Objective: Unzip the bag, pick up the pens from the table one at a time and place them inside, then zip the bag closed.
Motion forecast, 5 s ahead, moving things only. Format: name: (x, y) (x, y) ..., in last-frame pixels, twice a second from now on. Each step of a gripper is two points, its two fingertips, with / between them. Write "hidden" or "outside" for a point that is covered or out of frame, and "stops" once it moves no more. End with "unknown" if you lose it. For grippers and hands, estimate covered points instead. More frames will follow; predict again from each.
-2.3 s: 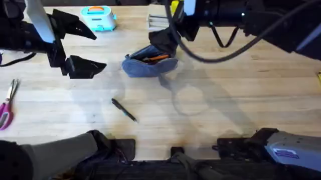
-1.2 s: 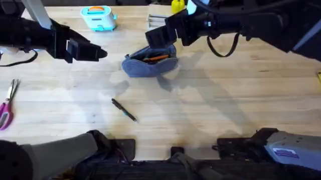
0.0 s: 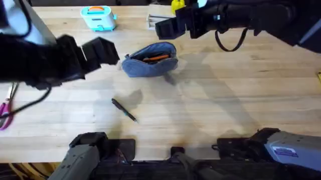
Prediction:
black and teal pen: (124, 111) (124, 111) (124, 111) (124, 111) (124, 111) (127, 109) (129, 103) (128, 71) (138, 35) (151, 33) (156, 48)
robot's left gripper: (84, 74)/(112, 60) (107, 111)/(126, 93) (106, 115)/(124, 97) (111, 115)/(130, 100) (113, 116)/(132, 101) (119, 112)/(131, 102) (128, 107)/(128, 106) (128, 62)/(128, 62) (139, 30)/(139, 30) (158, 31)/(158, 31) (160, 46)/(160, 46)
robot's right gripper: (158, 28)/(180, 20) (158, 28)/(180, 20) (158, 28)/(180, 20) (158, 28)/(180, 20) (158, 28)/(180, 20) (158, 28)/(180, 20) (158, 28)/(180, 20) (174, 13)/(198, 8) (176, 11)/(200, 6) stops

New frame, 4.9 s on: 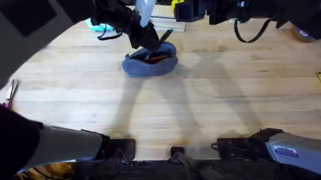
black and teal pen: (159, 44) (150, 58) (152, 62) stops
robot's left gripper: (162, 43)/(162, 43) (149, 61)/(149, 61) (144, 53)/(153, 70) (130, 34)/(142, 57) (98, 27)/(114, 51) (101, 34)/(115, 56) (110, 54)/(118, 70) (115, 59)/(120, 75) (115, 59)/(120, 75) (115, 57)/(120, 74) (110, 58)/(116, 73)
robot's right gripper: (176, 11)/(200, 6) (177, 12)/(200, 7) (177, 12)/(200, 7) (177, 11)/(200, 7) (177, 14)/(200, 11) (175, 11)/(198, 11) (162, 25)/(184, 22) (131, 30)/(153, 24) (117, 43)/(139, 36) (116, 48)/(137, 42) (117, 54)/(137, 50)

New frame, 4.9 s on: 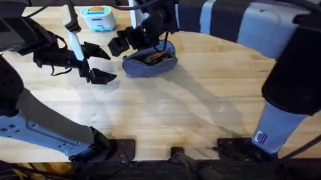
robot's left gripper: (111, 58)/(117, 73) (109, 58)/(116, 73) (109, 57)/(116, 73) (109, 57)/(116, 73) (109, 57)/(116, 73) (109, 57)/(116, 73) (109, 57)/(116, 73) (129, 54)/(133, 70) (131, 54)/(134, 68) (132, 60)/(133, 61) (133, 59)/(133, 59)
robot's right gripper: (117, 53)/(137, 48) (112, 59)/(130, 54) (116, 61)/(127, 58) (118, 60)/(124, 58) (120, 59)/(122, 59) (121, 57)/(121, 57) (125, 53)/(125, 53) (125, 53)/(125, 53) (125, 53)/(125, 53) (125, 53)/(125, 53) (134, 45)/(134, 45)

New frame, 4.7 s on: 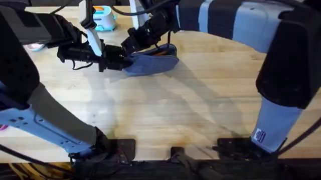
robot's left gripper: (132, 60)/(132, 60) (134, 58)/(134, 58) (135, 58)/(135, 58) (133, 59)/(133, 59) (133, 59)/(133, 59) (131, 53)/(134, 66) (120, 48)/(125, 63) (96, 38)/(101, 56) stops
robot's right gripper: (127, 51)/(127, 51) (141, 42)/(141, 42) (152, 41)/(153, 41) (178, 28)/(178, 28) (173, 2)/(190, 2) (164, 7)/(187, 7) (155, 20)/(178, 17) (130, 45)/(151, 37) (126, 50)/(147, 45) (133, 55)/(137, 55) (135, 53)/(135, 53)

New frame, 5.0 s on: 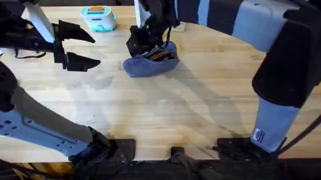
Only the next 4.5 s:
robot's left gripper: (94, 40)/(100, 58) (94, 40)/(100, 58) (106, 41)/(110, 58) (130, 50)/(129, 66) (132, 60)/(132, 61) (132, 60)/(132, 60) (134, 59)/(134, 59) (133, 60)/(133, 60) stops
robot's right gripper: (135, 53)/(135, 53) (137, 45)/(137, 45) (137, 46)/(137, 46) (137, 46)/(137, 46) (138, 45)/(138, 45) (168, 39)/(168, 39) (187, 36)/(187, 36) (198, 42)/(198, 42) (206, 5)/(212, 6) outside

